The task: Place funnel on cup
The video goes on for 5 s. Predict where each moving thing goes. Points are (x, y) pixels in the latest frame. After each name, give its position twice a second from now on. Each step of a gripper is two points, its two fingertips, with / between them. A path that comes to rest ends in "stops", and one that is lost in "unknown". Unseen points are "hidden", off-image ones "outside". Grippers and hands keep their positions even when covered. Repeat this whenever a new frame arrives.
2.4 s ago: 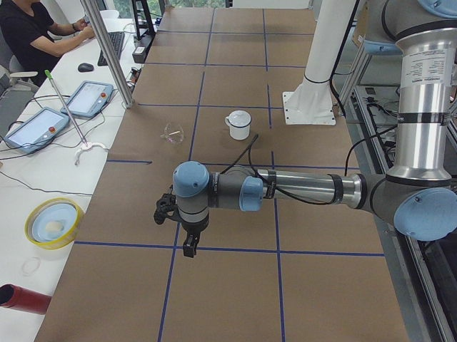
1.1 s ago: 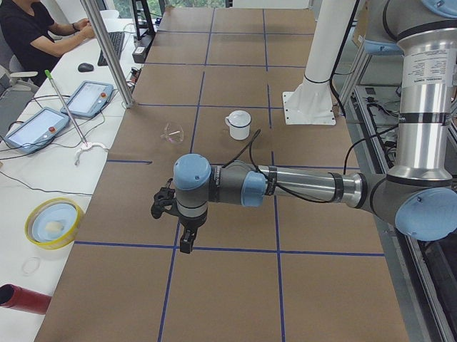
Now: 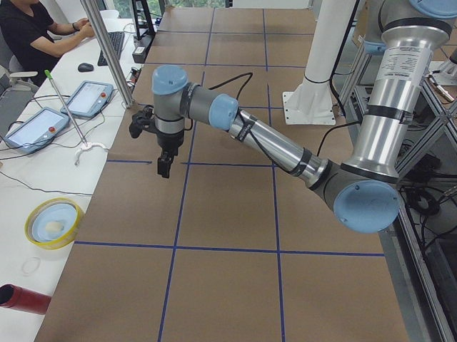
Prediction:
white round lid: hidden hidden hidden (240, 118) (240, 118) (240, 118) (240, 118) (240, 118) (239, 115) (238, 113) (231, 116)
robot's left gripper: (166, 179)/(175, 158) (194, 130)/(198, 113) (221, 113)/(221, 99) (235, 112)/(235, 99) (241, 114)/(240, 102) (239, 116)/(239, 106) (239, 118)/(239, 109) (239, 118)/(239, 111) (239, 117)/(239, 111) (239, 114)/(239, 109) (229, 109)/(230, 104)

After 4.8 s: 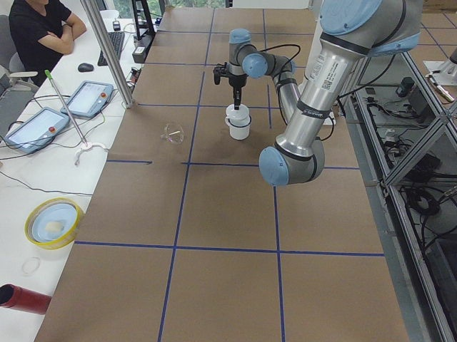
white round lid: (237, 112) (224, 120) (219, 132) (214, 144) (213, 152) (217, 149) stops
robot's left gripper: (236, 110)/(236, 105) (223, 114)/(224, 110) (215, 134)/(217, 130) (209, 148)/(211, 144) (210, 150)/(212, 145) (216, 148)/(218, 143) (218, 148)/(222, 135) (210, 134)/(210, 120) (193, 128)/(183, 113) (183, 130)/(172, 117) (178, 133)/(167, 120)

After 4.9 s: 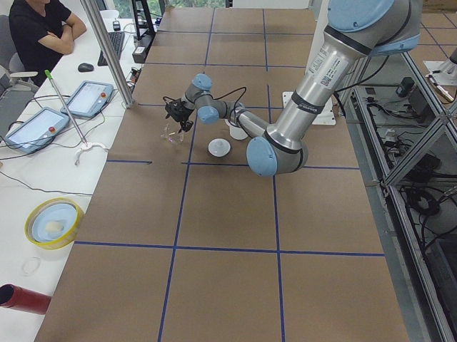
clear funnel: (173, 133) (175, 128) (177, 122) (184, 116) (208, 109) (231, 103) (240, 104) (243, 109) (243, 112) (241, 115) (240, 117)
robot's left gripper: (179, 132)/(168, 119) (175, 131)/(167, 121) (171, 123)/(170, 122) (178, 104)/(177, 103) (200, 88)/(199, 87) (226, 92)/(225, 91) (241, 98)/(241, 97) (240, 103)/(239, 102) (241, 106)/(240, 105) (239, 109)/(234, 100) (236, 103)/(231, 91)

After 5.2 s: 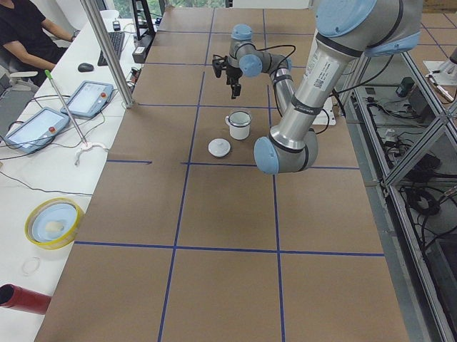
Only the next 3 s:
robot's left gripper: (233, 99)/(229, 86) (208, 102)/(207, 87) (187, 136)/(192, 120) (179, 196)/(190, 177) (191, 247)/(201, 223) (192, 255)/(203, 230) (191, 255)/(202, 230)

